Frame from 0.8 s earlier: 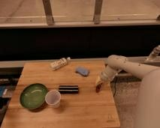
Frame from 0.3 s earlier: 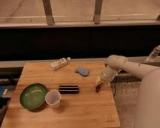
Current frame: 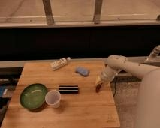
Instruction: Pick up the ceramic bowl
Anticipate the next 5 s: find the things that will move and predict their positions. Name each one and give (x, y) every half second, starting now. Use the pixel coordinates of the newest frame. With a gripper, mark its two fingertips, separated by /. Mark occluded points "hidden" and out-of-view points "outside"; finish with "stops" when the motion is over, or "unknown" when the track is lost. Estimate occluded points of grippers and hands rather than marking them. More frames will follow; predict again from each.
robot's right gripper: (95, 85)/(103, 86) (95, 85)/(103, 86) (95, 85)/(103, 86) (95, 85)/(103, 86) (90, 78)/(98, 79) (78, 76)/(86, 74) (64, 76)/(72, 73) (64, 76)/(72, 73) (61, 76)/(68, 73) (48, 81)/(55, 76) (46, 84)/(53, 79)

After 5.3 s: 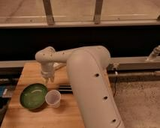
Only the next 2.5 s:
green ceramic bowl: (34, 96) (34, 96) (34, 96) (34, 97) (34, 96) (38, 88)
robot's right gripper: (45, 87)/(52, 82) (43, 89)/(50, 84) (42, 91)/(49, 86) (42, 92)/(47, 89) (44, 91)/(45, 90) (47, 80)/(48, 79)

